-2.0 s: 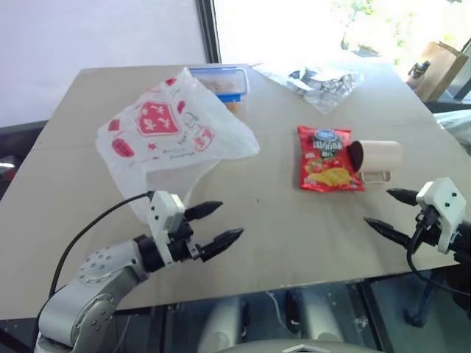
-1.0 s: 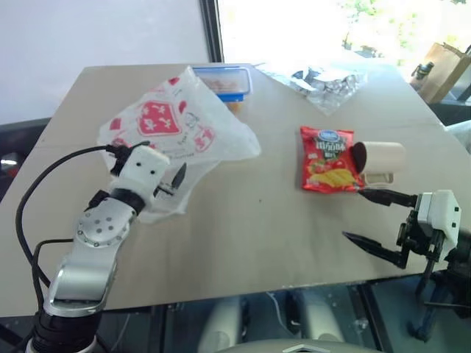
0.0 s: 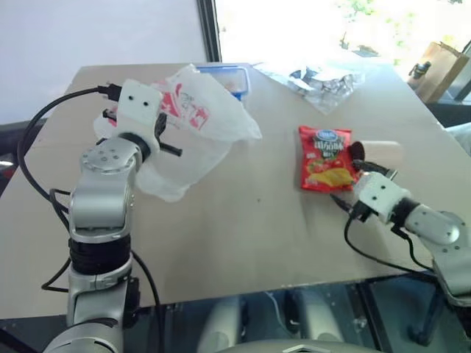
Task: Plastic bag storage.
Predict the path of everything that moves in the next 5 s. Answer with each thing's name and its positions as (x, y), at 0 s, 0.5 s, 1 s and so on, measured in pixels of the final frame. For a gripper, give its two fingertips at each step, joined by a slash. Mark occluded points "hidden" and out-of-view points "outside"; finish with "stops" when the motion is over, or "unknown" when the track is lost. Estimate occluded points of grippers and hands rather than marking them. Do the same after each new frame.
white plastic bag with red print: (179, 131) (183, 130) (185, 130) (190, 124) (196, 121) (219, 124) (235, 126) (230, 138) (204, 143) (208, 142) (211, 140)
red chip packet: (329, 160) (327, 155) (299, 157) (256, 149) (228, 134) (224, 130) (245, 116) (235, 157) (206, 151) (214, 154) (218, 154)
left gripper: (157, 113)/(162, 116) (171, 112)/(177, 114) (179, 110)/(183, 113) (188, 97)/(192, 101) (198, 91)/(201, 94) (219, 83)/(221, 87) (223, 84)/(225, 87) (240, 133)/(242, 136) (238, 140)/(241, 143) (222, 135)/(224, 138) (220, 129)/(221, 132)
right gripper: (353, 163)/(330, 194) (331, 166)/(328, 175) (307, 172)/(308, 177) (278, 147)/(280, 152) (258, 120)/(259, 126) (236, 111)/(238, 118) (256, 101)/(257, 108) (233, 163)/(235, 168) (208, 150)/(208, 157) (281, 145)/(265, 177) (342, 161)/(327, 185)

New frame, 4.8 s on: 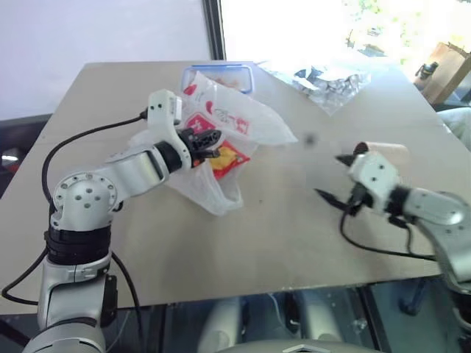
white plastic bag with red print: (212, 140) (210, 139) (209, 137) (207, 135) (206, 135) (203, 137) (202, 140) (200, 140) (195, 140) (194, 137) (176, 101)
red chip packet: (219, 154) (217, 153) (216, 151) (213, 151) (209, 153) (209, 156) (211, 158) (210, 158) (208, 158) (208, 156) (178, 143)
pale pink mug: (376, 159) (379, 158) (326, 159) (251, 147) (207, 137) (190, 136) hidden hidden hidden hidden hidden
left gripper: (219, 132)/(221, 135) (220, 125)/(222, 128) (221, 112)/(222, 115) (227, 112)/(229, 115) (227, 117)/(229, 120) (215, 116)/(216, 120) (204, 115)/(206, 118) (199, 151)/(206, 161) (190, 228)/(207, 249) (213, 188)/(220, 196) (100, 69)/(105, 70)
right gripper: (335, 157)/(314, 189) (354, 166)/(345, 180) (313, 177)/(310, 184) (236, 162)/(234, 169) (198, 147)/(196, 154) (218, 133)/(210, 153) (268, 119)/(257, 144) (278, 125)/(275, 130) (281, 123)/(278, 127) (283, 122)/(280, 126) (291, 61)/(289, 67)

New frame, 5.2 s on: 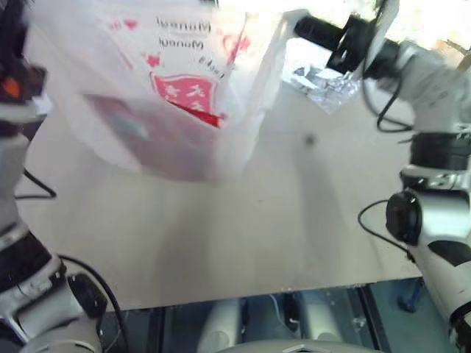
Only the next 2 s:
white plastic bag with red print: (163, 77) (247, 59) (265, 137) (270, 169) (267, 174)
red chip packet: (158, 134) (222, 110) (239, 162) (240, 184) (236, 188)
left gripper: (19, 0)/(25, 0) (105, 0)/(111, 0) (187, 130)/(190, 132) (189, 199)/(205, 208) (151, 222)/(176, 235)
right gripper: (297, 21)/(294, 27) (394, 0)/(392, 0) (353, 127)/(351, 132) (359, 184)/(343, 206) (390, 198)/(367, 227)

